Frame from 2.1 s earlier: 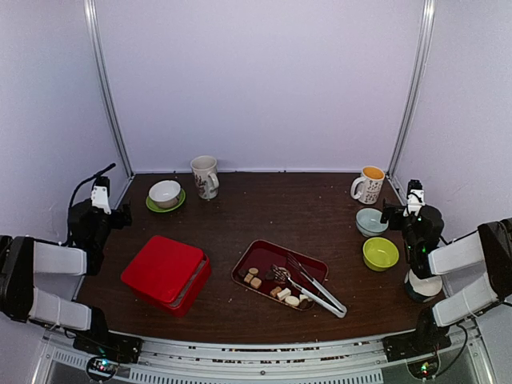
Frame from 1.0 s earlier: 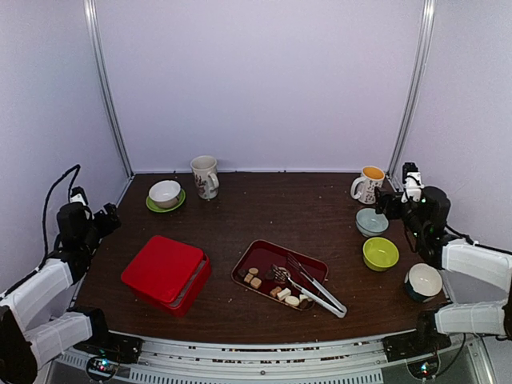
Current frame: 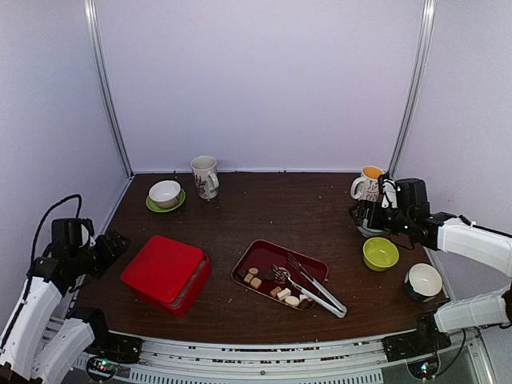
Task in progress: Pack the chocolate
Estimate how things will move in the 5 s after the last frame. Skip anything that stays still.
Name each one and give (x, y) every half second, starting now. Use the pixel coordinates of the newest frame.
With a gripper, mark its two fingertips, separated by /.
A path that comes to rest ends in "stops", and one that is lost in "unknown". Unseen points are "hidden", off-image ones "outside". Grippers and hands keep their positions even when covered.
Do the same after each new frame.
red lid: (162, 268) (162, 268) (162, 268) (162, 268) (168, 264) (176, 258) (185, 248) (193, 237) stops
red box with white paper liners: (170, 279) (170, 279) (170, 279) (170, 279) (174, 275) (181, 269) (190, 258) (199, 246) stops
left gripper: (121, 234)/(129, 244) (108, 252)/(112, 261) (104, 268)/(105, 284) (123, 283)/(120, 296) (137, 283)/(132, 296) (154, 281)/(146, 295) (171, 272)/(163, 286) (190, 259)/(181, 273) (182, 239)/(177, 252) (166, 216)/(165, 228) (179, 214)/(176, 222)
right gripper: (350, 209)/(357, 225) (340, 210)/(349, 226) (340, 207)/(349, 224) (342, 203)/(350, 221) (342, 203)/(350, 221) (342, 201)/(351, 220) (345, 201)/(353, 219) (348, 201)/(356, 220) (346, 200)/(355, 219) (343, 200)/(352, 218) (341, 199)/(350, 215)

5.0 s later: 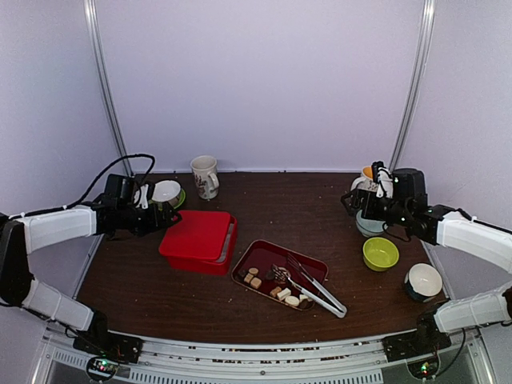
red lid: (195, 234) (195, 234) (196, 235) (201, 236) (205, 236) (205, 236) (207, 234) (209, 230) (210, 227) (210, 226) (203, 212)
red box with white paper liners: (202, 243) (202, 243) (202, 244) (207, 244) (210, 244) stops
left gripper: (181, 214)/(178, 222) (182, 222)/(176, 229) (189, 227)/(175, 239) (192, 232)/(177, 248) (192, 234)/(177, 252) (189, 234)/(177, 248) (187, 233)/(179, 242) (186, 232)/(181, 236) (185, 229)/(181, 233) (184, 227)/(181, 231) (177, 215)/(173, 219)

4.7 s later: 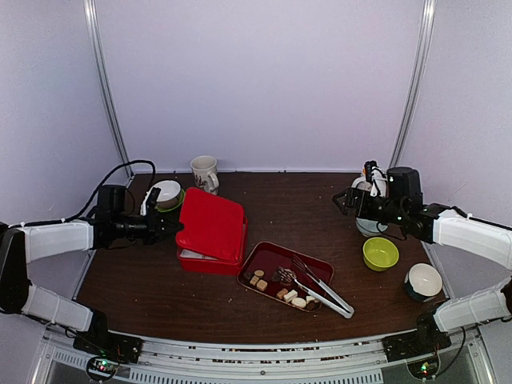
red lid: (210, 225) (196, 201) (181, 178) (161, 194) (140, 221) (142, 232) (145, 235) (147, 237) (149, 241) (152, 243) (157, 240)
left gripper: (184, 226)/(181, 230) (170, 206)/(167, 210) (156, 186)/(153, 190) (150, 205)/(146, 208) (146, 234)/(142, 236) (159, 241)/(154, 243) (163, 242)/(159, 245) (167, 242)/(163, 246) (173, 250)/(170, 255) (178, 251)/(175, 257) (184, 250)/(180, 255)

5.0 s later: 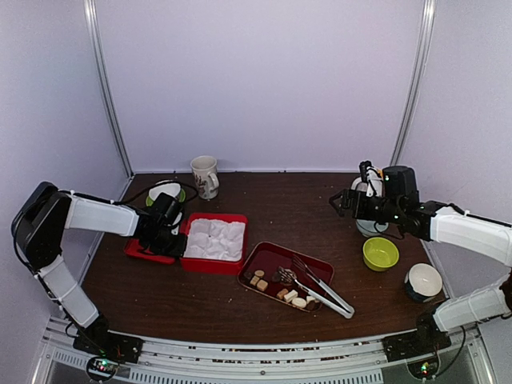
red box with white paper liners: (214, 243) (219, 242) (224, 240) (224, 240) (224, 240) (224, 240) (223, 239) (220, 235) stops
dark red tray with chocolates: (286, 276) (289, 277) (293, 278) (294, 278) (294, 278) (294, 278) (294, 277) (294, 273) (296, 264) (294, 253) (293, 246)
metal tongs with white handles: (318, 290) (322, 291) (326, 293) (326, 293) (326, 293) (326, 293) (324, 294) (315, 295) (306, 289) (295, 275) (291, 267)
left gripper: (184, 250)/(180, 255) (188, 249)/(184, 255) (192, 251)/(189, 257) (188, 242)/(186, 252) (179, 234)/(176, 246) (178, 232)/(176, 245) (178, 232)/(176, 245) (179, 232)/(176, 245) (181, 234)/(178, 247) (182, 227)/(180, 239) (192, 227)/(189, 238)
right gripper: (329, 199)/(341, 217) (321, 236)/(335, 247) (324, 255)/(336, 262) (327, 259)/(338, 267) (326, 269)/(335, 276) (322, 266)/(330, 273) (321, 264)/(328, 271) (323, 265)/(331, 272) (327, 264)/(331, 271) (322, 258)/(325, 266) (319, 253)/(321, 261)

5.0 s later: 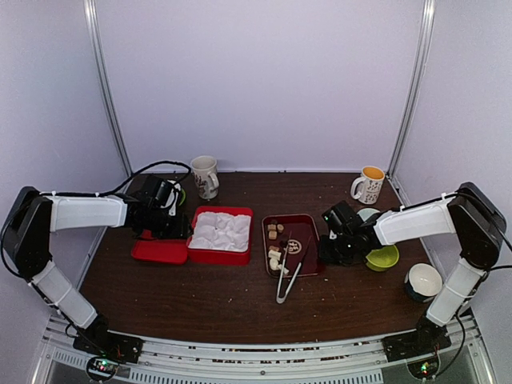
red box with white paper liners: (220, 235) (220, 235) (221, 235) (225, 236) (229, 236) (233, 237) (227, 241) (233, 247) stops
left gripper: (191, 226)/(189, 238) (199, 229)/(195, 238) (204, 233)/(201, 239) (205, 236)/(201, 243) (206, 240)/(201, 246) (207, 244)/(201, 249) (201, 251)/(195, 256) (205, 255)/(198, 261) (207, 247)/(200, 255) (211, 242)/(205, 251) (220, 242)/(213, 251)
right gripper: (318, 254)/(321, 262) (321, 243)/(323, 253) (326, 236)/(330, 248) (325, 236)/(330, 249) (325, 237)/(330, 249) (325, 237)/(330, 250) (324, 237)/(330, 250) (322, 237)/(329, 250) (317, 240)/(324, 254) (304, 248)/(309, 262) (292, 255)/(296, 268)

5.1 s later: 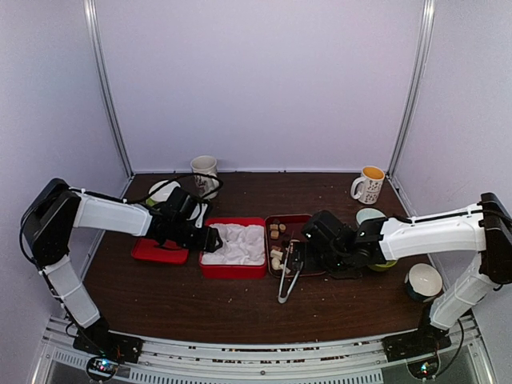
metal tongs with white handles: (293, 267) (293, 267) (293, 267) (292, 267) (292, 267) (294, 267) (294, 267) (301, 263) (313, 256) (318, 260) (320, 268)
left gripper: (222, 242)/(215, 250) (225, 231)/(215, 243) (211, 215)/(199, 231) (203, 219)/(192, 238) (195, 220)/(185, 240) (190, 221)/(180, 242) stops
right gripper: (290, 256)/(294, 269) (286, 254)/(291, 268) (282, 259)/(294, 270) (280, 264)/(296, 271) (282, 264)/(299, 269) (285, 260)/(302, 266) (288, 265)/(302, 272) (298, 262)/(308, 267) (310, 257)/(321, 261) (315, 260)/(327, 263) (316, 266)/(328, 268)

